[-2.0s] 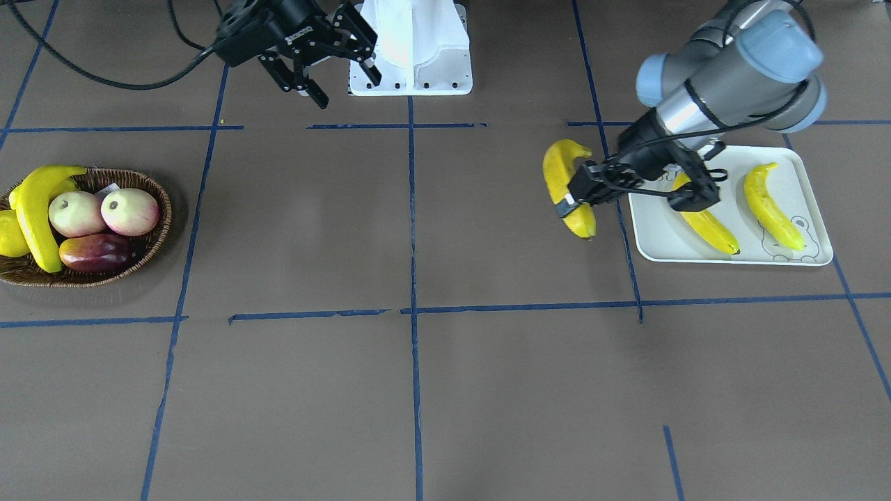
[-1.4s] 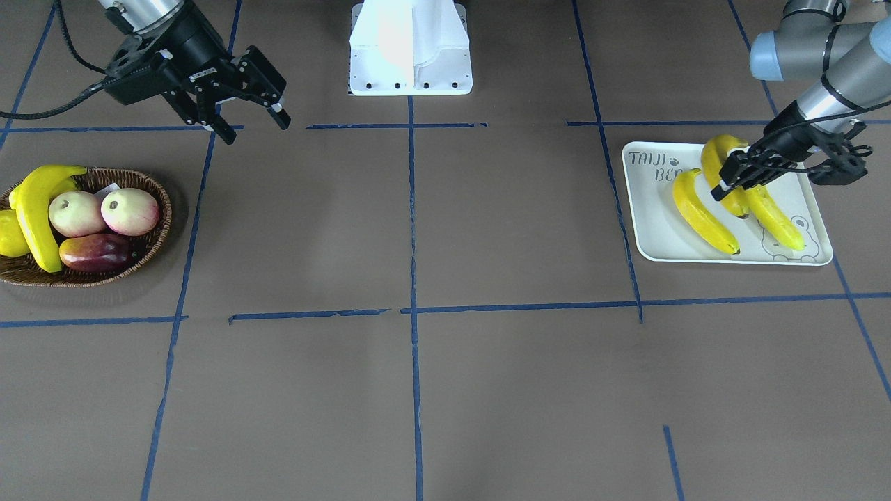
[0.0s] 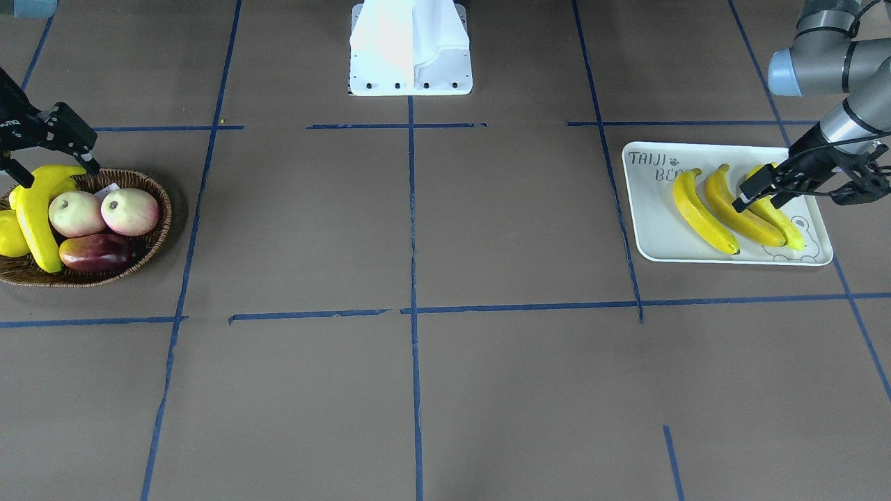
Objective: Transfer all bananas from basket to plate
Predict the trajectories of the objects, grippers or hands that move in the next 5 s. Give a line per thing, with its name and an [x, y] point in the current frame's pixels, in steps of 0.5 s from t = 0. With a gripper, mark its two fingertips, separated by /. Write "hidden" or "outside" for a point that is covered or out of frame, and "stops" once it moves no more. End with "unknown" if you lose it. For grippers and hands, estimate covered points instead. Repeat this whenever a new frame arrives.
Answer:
long yellow banana: [36, 213] [36, 213] [36, 213] [36, 213] [36, 213] [38, 216] [12, 215] [49, 236] [125, 250] [343, 205] [405, 189]
robot's left gripper: [771, 207]/[735, 209] [767, 212]/[731, 215] [763, 218]/[727, 220] [761, 222]/[724, 225] [760, 223]/[724, 225] [760, 223]/[724, 226] [760, 223]/[723, 226] [754, 228]/[717, 231] [708, 241]/[679, 250] [607, 227]/[583, 238] [510, 209]/[486, 224]
robot's right gripper: [83, 172]/[23, 183] [47, 162]/outside [42, 177]/outside [44, 191]/outside [54, 188]/[9, 188] [56, 189]/[34, 190] [17, 180]/outside [21, 194]/outside [198, 208]/[177, 215] [372, 169]/[351, 178] [434, 142]/[412, 152]

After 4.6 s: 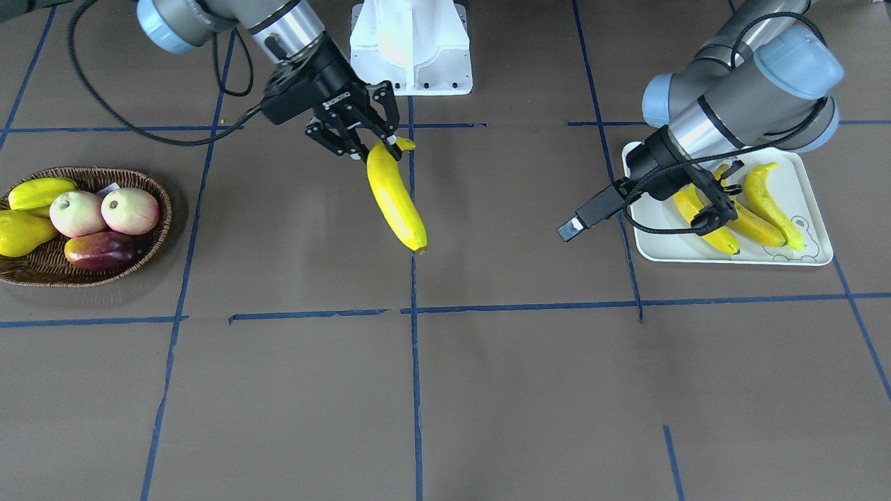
long yellow banana: [394, 195] [408, 187] [422, 180] [443, 177] [490, 192] [538, 207] [617, 212] [741, 203] [747, 199] [740, 203] [732, 208]
robot's left gripper: [586, 223]/[562, 236] [492, 203]/[467, 217] [459, 186]/[432, 198] [439, 180]/[424, 185] [441, 182]/[429, 185] [475, 200]/[464, 203] [636, 230]/[625, 231] [740, 214]/[728, 215] [753, 205]/[741, 206] [763, 204]/[736, 205] [775, 198]/[742, 199]
robot's right gripper: [398, 159]/[377, 169] [436, 140]/[415, 150] [438, 139]/[417, 149] [438, 138]/[417, 148] [446, 118]/[404, 140] [442, 97]/[393, 126] [384, 125]/[330, 145] [319, 153]/[260, 167] [298, 158]/[237, 171] [271, 163]/[210, 176] [153, 186]/[86, 199]

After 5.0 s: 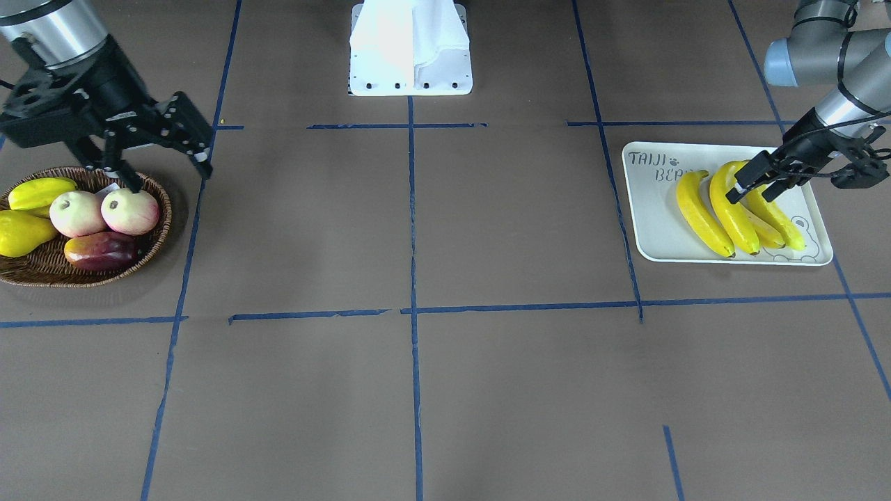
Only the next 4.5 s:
robot's left gripper: [778, 198]/[745, 199] [838, 203]/[800, 200] outside/[871, 186] outside/[886, 170] outside outside stops
robot's right gripper: [141, 187]/[73, 202] outside outside outside outside outside outside outside stops

